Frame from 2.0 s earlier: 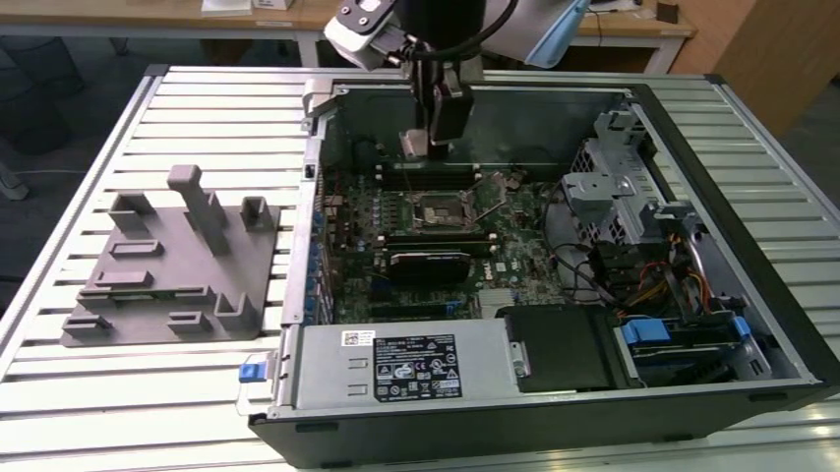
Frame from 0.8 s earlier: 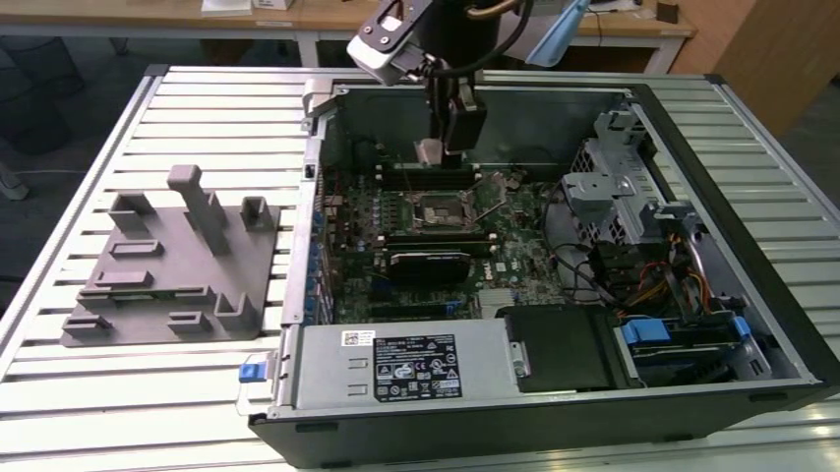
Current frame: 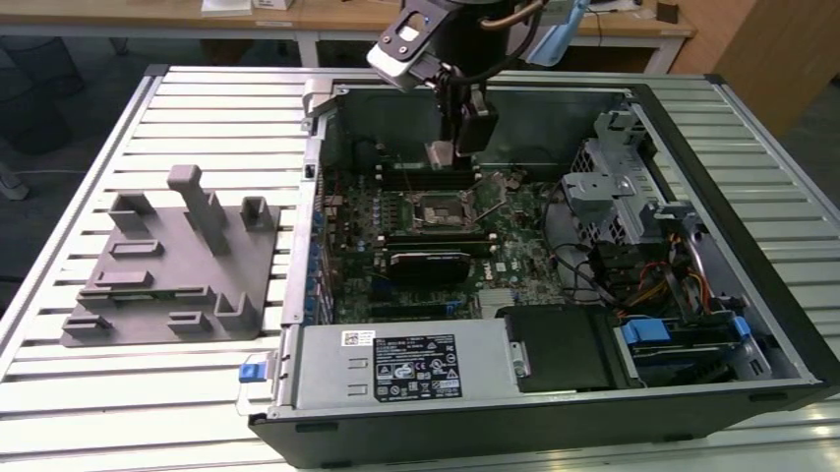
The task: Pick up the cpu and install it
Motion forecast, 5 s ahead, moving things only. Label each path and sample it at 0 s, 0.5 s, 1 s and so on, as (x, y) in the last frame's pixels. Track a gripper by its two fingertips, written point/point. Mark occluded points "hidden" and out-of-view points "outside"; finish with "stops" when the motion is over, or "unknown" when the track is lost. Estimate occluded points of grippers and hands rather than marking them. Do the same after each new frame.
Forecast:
silver square CPU: (444, 153) (444, 156) (444, 159) (443, 161) (443, 164) (444, 167) (444, 170) (444, 174) (443, 178) (442, 182) (441, 186)
gripper: (458, 177)/(449, 152) (457, 178)/(448, 153) (456, 182)/(447, 157) (455, 184)/(446, 160) (454, 185)/(445, 161) (454, 188)/(446, 164) (453, 192)/(446, 168) (452, 197)/(446, 173) (451, 201)/(445, 177) (450, 204)/(444, 180) (449, 208)/(443, 184)

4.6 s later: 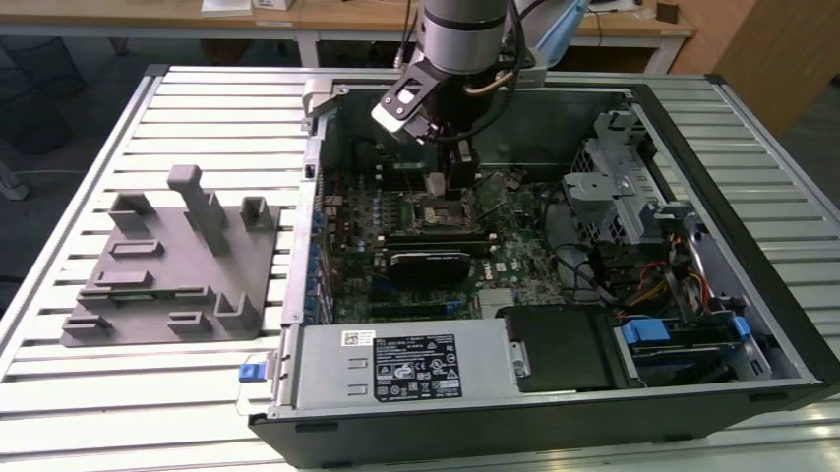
silver square CPU: (442, 182) (441, 186) (440, 188) (440, 190) (440, 194) (440, 198) (440, 201) stops
gripper: (450, 205)/(444, 181) (449, 208)/(443, 185) (448, 209)/(443, 186) (447, 212)/(441, 189) (445, 214)/(440, 191) (445, 217)/(440, 194) (444, 219)/(440, 196) (444, 222)/(440, 199) stops

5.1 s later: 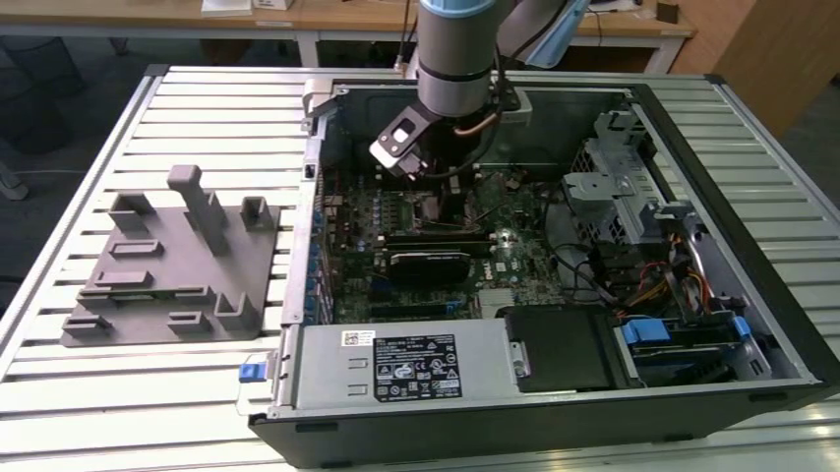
gripper: (444, 227)/(440, 204) (444, 228)/(440, 205) (445, 228)/(441, 205) (445, 228)/(441, 206) (445, 228)/(441, 206) (446, 230)/(441, 204) (446, 228)/(441, 201) (446, 223)/(442, 202) (445, 217)/(443, 206) (444, 211)/(444, 210) (444, 210)/(444, 209)

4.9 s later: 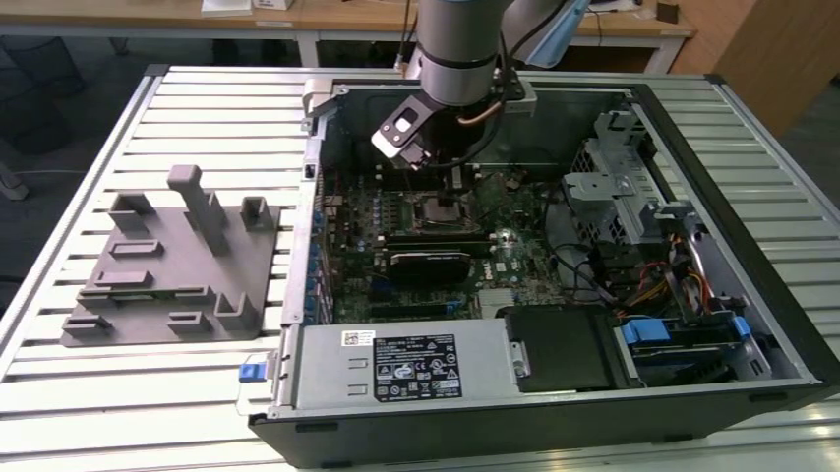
gripper: (444, 210)/(444, 210) (444, 208)/(444, 208) (445, 205)/(445, 205) (445, 201)/(445, 201) (446, 198)/(446, 198) (446, 195)/(446, 194) (447, 189)/(447, 189) (447, 191)/(447, 191) (451, 192)/(450, 192) (461, 192)/(461, 191) (462, 186)/(462, 186)

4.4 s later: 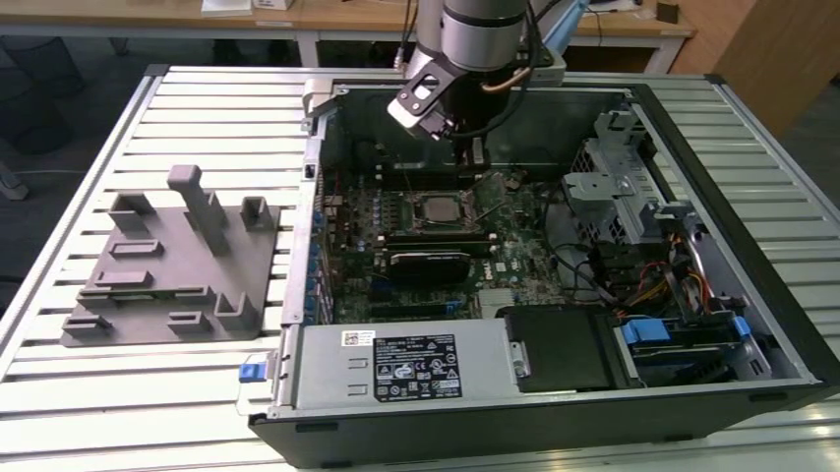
gripper: (460, 192)/(460, 192) (462, 187)/(462, 186) (470, 186)/(470, 186) (484, 186)/(483, 185) (491, 186)/(491, 185) (499, 186)/(499, 185) (502, 186)/(502, 185) (506, 185)/(506, 185) (510, 185)/(509, 185) stops

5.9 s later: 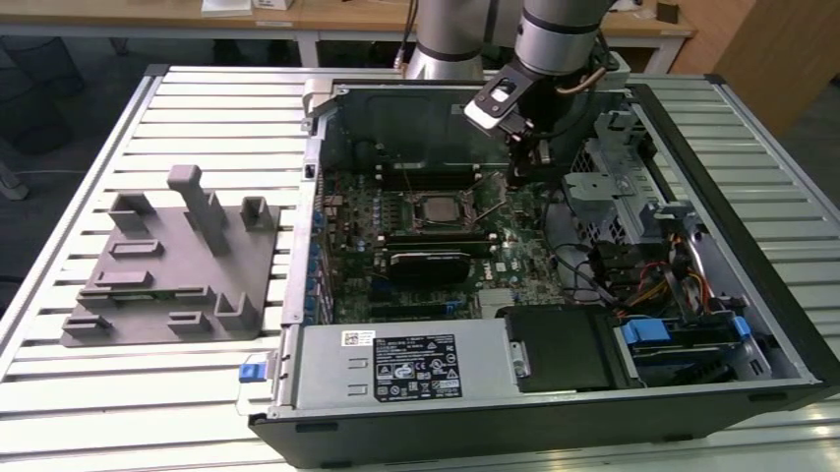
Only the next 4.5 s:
metal CPU socket cover frame: (487, 197) (486, 196) (483, 195) (478, 192) (473, 191) (468, 190) (462, 194) (455, 199) (449, 204) (445, 207)
gripper: (513, 190)/(512, 190) (511, 192)/(511, 191) (504, 192)/(504, 192) (496, 192)/(496, 192) (487, 192)/(487, 192) (479, 193)/(479, 192) (474, 193)/(474, 193) (467, 196)/(467, 196) (458, 198)/(457, 197) (449, 198)/(449, 198)

